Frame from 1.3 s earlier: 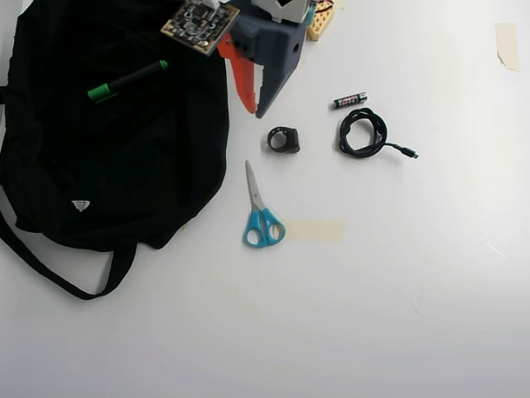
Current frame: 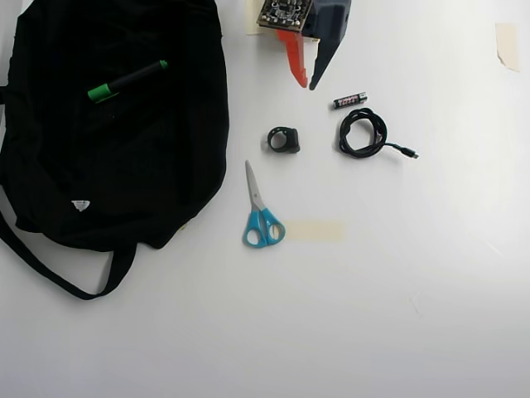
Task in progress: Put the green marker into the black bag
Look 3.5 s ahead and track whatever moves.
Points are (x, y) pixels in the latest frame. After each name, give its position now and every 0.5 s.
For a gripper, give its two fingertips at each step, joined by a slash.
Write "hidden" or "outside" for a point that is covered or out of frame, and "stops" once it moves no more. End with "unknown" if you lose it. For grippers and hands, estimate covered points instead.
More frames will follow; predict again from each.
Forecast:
gripper: (309, 98)/(309, 98) (325, 89)/(325, 89) (319, 89)/(319, 89) (316, 87)/(316, 87) (312, 96)/(312, 96) (292, 96)/(292, 96) (294, 96)/(294, 97) (300, 97)/(300, 97)

